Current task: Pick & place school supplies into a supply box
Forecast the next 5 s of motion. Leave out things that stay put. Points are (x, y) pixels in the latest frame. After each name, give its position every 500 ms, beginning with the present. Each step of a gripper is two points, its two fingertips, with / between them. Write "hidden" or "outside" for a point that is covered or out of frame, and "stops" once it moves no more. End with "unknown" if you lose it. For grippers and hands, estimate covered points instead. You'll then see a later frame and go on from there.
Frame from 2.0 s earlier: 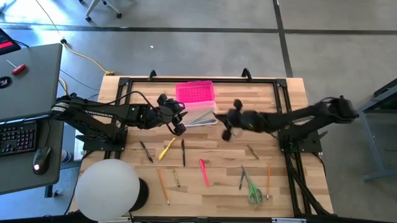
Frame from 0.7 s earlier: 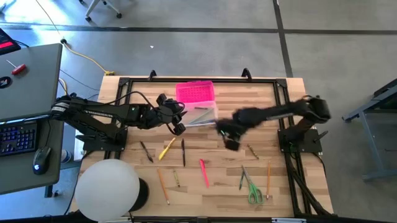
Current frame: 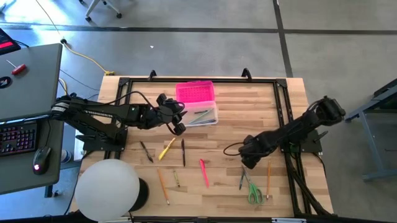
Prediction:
robot's left gripper: (184, 107)/(187, 112) (184, 107)/(187, 111) (186, 106)/(189, 110) (177, 111)/(180, 116) (177, 123)/(180, 127) (173, 137)/(177, 140) (167, 140)/(171, 143) (166, 141)/(169, 144) (169, 142)/(172, 145) (169, 142)/(172, 145) (170, 139)/(171, 140)
robot's right gripper: (254, 156)/(257, 153) (246, 152)/(246, 151) (206, 116)/(206, 116) (202, 109)/(202, 109) (204, 107)/(204, 105) (203, 108)/(203, 106) stops

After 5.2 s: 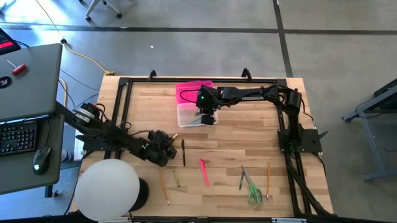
yellow pen: (169, 144) (167, 140) (167, 138) (167, 138) (167, 137) hidden hidden hidden hidden (198, 116) (198, 116)
robot's left gripper: (170, 137)/(171, 139) (167, 132)/(169, 134) (168, 132)/(170, 134) (170, 132)/(172, 134) (171, 133)/(172, 133) (174, 124)/(175, 125) (190, 108)/(191, 109) (204, 110)/(205, 112) (196, 108)/(199, 113) (170, 107)/(174, 110) (157, 130)/(160, 133)
robot's right gripper: (203, 111)/(203, 108) (202, 112)/(203, 110) (202, 112)/(203, 110) (202, 112)/(202, 109) (202, 112)/(202, 110) (203, 119)/(203, 117) (207, 120)/(207, 118) (210, 121)/(211, 119) (214, 131)/(215, 128) (216, 128)/(217, 125) (216, 127)/(216, 124)

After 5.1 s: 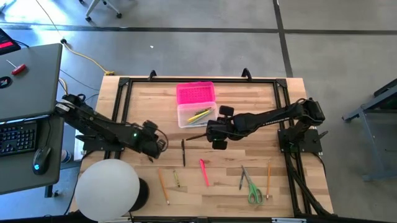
black and grey pen: (146, 151) hidden hidden hidden hidden hidden hidden hidden (194, 116) stops
robot's left gripper: (151, 132)/(155, 135) (142, 142)/(146, 143) (141, 146)/(146, 145) (141, 145)/(145, 145) (142, 143)/(146, 143) (146, 141)/(148, 141) (154, 140)/(155, 140) (183, 122)/(184, 123) (204, 107)/(205, 108) (203, 108)/(206, 112) (204, 107)/(208, 111)
robot's right gripper: (215, 126)/(216, 123) (216, 122)/(216, 120) (216, 121)/(217, 118) (216, 116)/(217, 114) (217, 116)/(218, 113) (217, 116)/(218, 113) (217, 116)/(217, 113) (217, 120)/(217, 117) (238, 113)/(240, 110) (241, 128)/(242, 126) (261, 164)/(262, 162)

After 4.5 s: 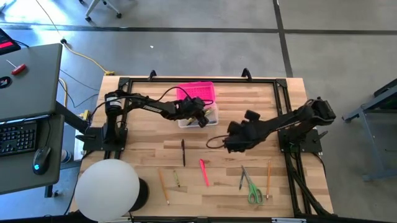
orange pencil: (268, 180) (268, 180) (271, 180) (275, 180) (271, 174) (258, 151) (250, 140) (249, 139) hidden hidden (248, 137)
robot's left gripper: (203, 108)/(206, 112) (204, 107)/(208, 111) (205, 107)/(208, 111) (206, 106)/(210, 110) (209, 103)/(213, 108) (210, 104)/(213, 108) stops
robot's right gripper: (241, 128)/(242, 126) (261, 164)/(262, 162) (268, 172)/(270, 171) (267, 166)/(269, 165) (261, 158)/(262, 158) (245, 136)/(245, 136) (240, 130)/(241, 130) (239, 130)/(239, 130) (238, 130)/(241, 127) (241, 132)/(243, 130) (242, 131)/(243, 130)

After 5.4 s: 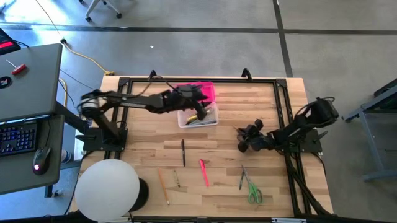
orange pencil: (247, 137) (223, 125) hidden hidden (200, 116) stops
robot's left gripper: (208, 97)/(211, 102) (199, 90)/(202, 97) (188, 86)/(191, 93) (186, 88)/(189, 95) stops
robot's right gripper: (237, 131)/(237, 130) (210, 119)/(210, 119) (187, 118)/(187, 117) (188, 113)/(188, 109) (203, 134)/(203, 130) (243, 177)/(244, 174) (263, 193)/(266, 191) (259, 197)/(262, 195) (258, 194)/(260, 192) (256, 192)/(257, 190) (259, 182)/(259, 181)

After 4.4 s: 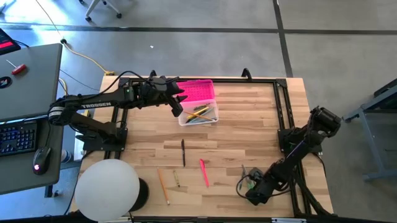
green-handled scissors: (252, 187) (251, 185) (250, 184) (249, 182) (236, 159) (220, 132) (207, 117) (202, 113) stops
teal crayon: (241, 180) (244, 181) (246, 181) (246, 181) (234, 159) (221, 136) hidden hidden (200, 115) stops
robot's right gripper: (256, 193)/(258, 191) (260, 183)/(260, 183) (257, 182)/(258, 180) (254, 182)/(256, 177) (244, 167)/(244, 167) (221, 124)/(221, 123) (209, 108)/(209, 108) (207, 109)/(206, 106) (221, 138)/(220, 134) (227, 200)/(227, 199) (233, 216)/(233, 216)

